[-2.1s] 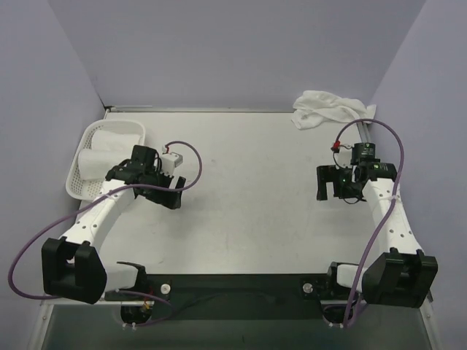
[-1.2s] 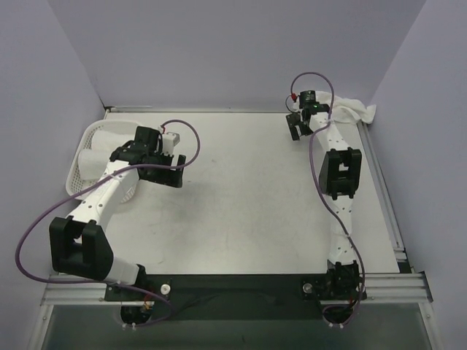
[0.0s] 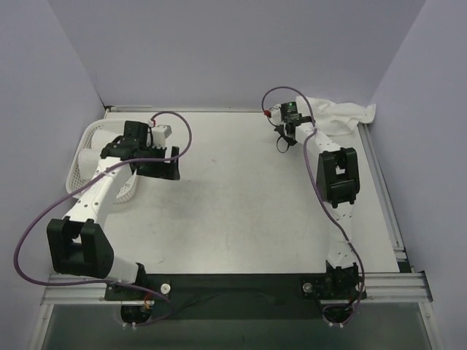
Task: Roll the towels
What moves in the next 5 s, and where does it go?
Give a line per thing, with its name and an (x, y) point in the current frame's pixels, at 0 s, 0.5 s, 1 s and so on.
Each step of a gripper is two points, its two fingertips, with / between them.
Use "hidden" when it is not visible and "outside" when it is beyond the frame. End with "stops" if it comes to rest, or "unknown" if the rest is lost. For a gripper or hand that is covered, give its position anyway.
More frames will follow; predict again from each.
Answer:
white towel: (328, 119) (263, 165) (232, 176) (231, 176) (231, 176) (232, 176) (243, 176) (263, 176) stops
robot's left gripper: (157, 174)/(179, 177) (141, 160)/(161, 157) (165, 160)/(181, 163) (213, 211)/(219, 220) (210, 210)/(217, 224) (214, 218)/(218, 232) (213, 217)/(213, 217) (217, 206)/(222, 217) (259, 225)/(261, 237) (258, 226)/(259, 227) (237, 194)/(237, 194)
robot's right gripper: (294, 141)/(295, 140) (221, 156)/(224, 154) (267, 148)/(280, 147) (295, 173)/(306, 173) (294, 181)/(300, 182) (293, 182)/(295, 182) (302, 177)/(303, 177) (324, 173)/(326, 174) (324, 183)/(325, 183) (327, 182)/(328, 183) (339, 177)/(341, 178)

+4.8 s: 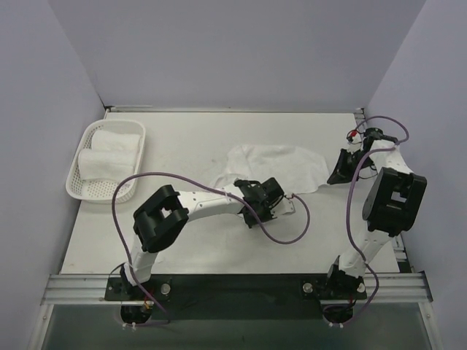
white towel: (266, 175) (260, 174) (256, 173) (254, 172) (253, 173) (253, 174) (253, 174) (263, 169) (252, 160) (250, 187) (252, 196)
robot's left gripper: (253, 222)/(253, 222) (193, 150)/(193, 150) (158, 133)/(158, 133) (172, 124)/(181, 126) (178, 166)/(185, 172) (194, 189)/(197, 196) (191, 196)/(192, 199) (184, 178)/(184, 178) (152, 119)/(152, 119) (126, 136)/(126, 136) (155, 141)/(155, 141)
robot's right gripper: (329, 182)/(330, 183) (366, 164)/(368, 165) (385, 152)/(386, 154) (360, 175)/(361, 176) (356, 179)/(357, 180) (356, 179)/(357, 180) (356, 180)/(357, 181) (362, 163)/(363, 164) (389, 135)/(390, 136) (404, 145)/(406, 147) (361, 149)/(362, 150)

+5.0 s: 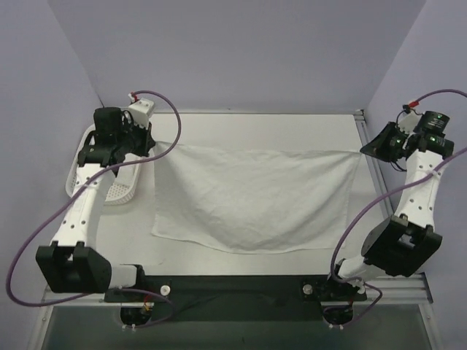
white towel: (252, 198) (252, 176) (252, 182) (251, 187) (251, 187) (250, 189) (250, 191) (250, 188) stops
robot's left gripper: (154, 141)/(154, 141) (167, 143)/(167, 143) (164, 154)/(164, 154) (162, 187)/(162, 187) (163, 194)/(163, 194) (159, 174)/(159, 174) (162, 215)/(162, 215) (164, 214)/(164, 214) (165, 186)/(165, 186) (158, 185)/(158, 185) (160, 213)/(160, 213)
robot's right gripper: (363, 149)/(364, 150) (349, 140)/(350, 141) (348, 153)/(349, 154) (345, 183)/(346, 183) (342, 193)/(343, 193) (348, 171)/(350, 172) (343, 186)/(344, 186) (342, 192)/(344, 193) (345, 188)/(346, 188) (350, 181)/(351, 182) (341, 190)/(343, 191)

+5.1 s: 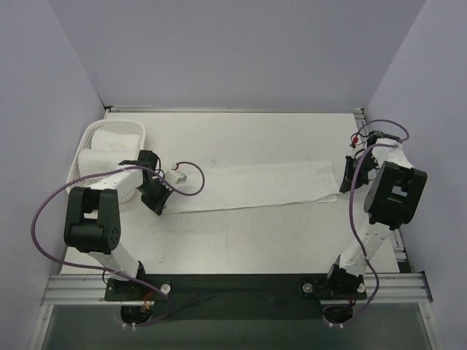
robot's left gripper: (160, 213)/(160, 213) (160, 212)/(161, 213) (160, 212)/(161, 213) (159, 212)/(160, 213) (160, 211)/(160, 212) (157, 204)/(158, 204) (159, 205)/(159, 205) (157, 211)/(165, 218) (158, 181)/(166, 189) (161, 177)/(171, 183) (162, 180)/(168, 184)
robot's right gripper: (341, 191)/(343, 192) (340, 191)/(341, 192) (332, 199)/(334, 200) (337, 202)/(339, 202) (341, 203)/(343, 204) (343, 204)/(345, 204) (344, 204)/(346, 204) (344, 203)/(346, 203) (347, 180)/(358, 182) (342, 167)/(352, 169) (335, 171)/(341, 172)

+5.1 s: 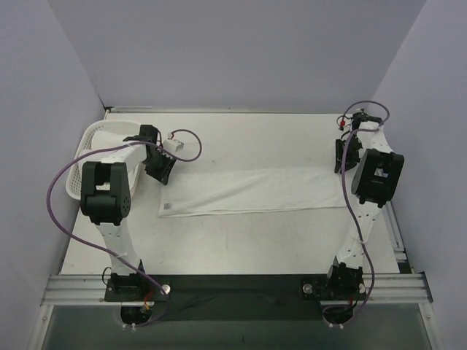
white towel: (252, 191) (253, 189) (253, 189) (253, 190) (253, 190) (264, 190) (283, 189) (268, 190) (263, 190) stops
robot's left gripper: (162, 180)/(167, 183) (160, 175)/(169, 180) (162, 168)/(176, 174) (164, 172)/(178, 177) (165, 172)/(179, 177) (168, 172)/(181, 176) stops
robot's right gripper: (336, 172)/(341, 172) (341, 166)/(347, 166) (337, 173)/(348, 176) (334, 182)/(343, 184) (334, 185)/(344, 186) (346, 188)/(348, 188) (344, 173)/(346, 173) (292, 183)/(293, 183) (282, 184)/(284, 184) (280, 181)/(282, 181) (280, 179)/(282, 179)

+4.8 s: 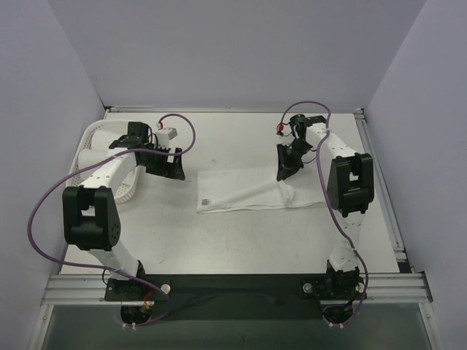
white towel: (262, 189) (261, 189) (260, 189) (259, 190) (257, 190) (257, 190) (246, 185) (235, 181) (231, 179) (234, 181) (234, 182)
robot's left gripper: (167, 174)/(184, 177) (168, 174)/(185, 178) (187, 187)/(198, 192) (199, 198)/(203, 200) (182, 149)/(194, 152) (206, 182)/(219, 186) (205, 163)/(212, 165) (197, 150)/(208, 153) (208, 159)/(218, 161) (211, 165)/(219, 167) (203, 161)/(214, 172)
robot's right gripper: (278, 180)/(280, 180) (278, 179)/(280, 179) (281, 174)/(289, 175) (301, 195)/(303, 195) (270, 194)/(273, 194) (309, 185)/(313, 185) (292, 211)/(295, 211) (278, 203)/(282, 204) (264, 207)/(267, 208) (265, 219)/(266, 220) (266, 201)/(270, 201)

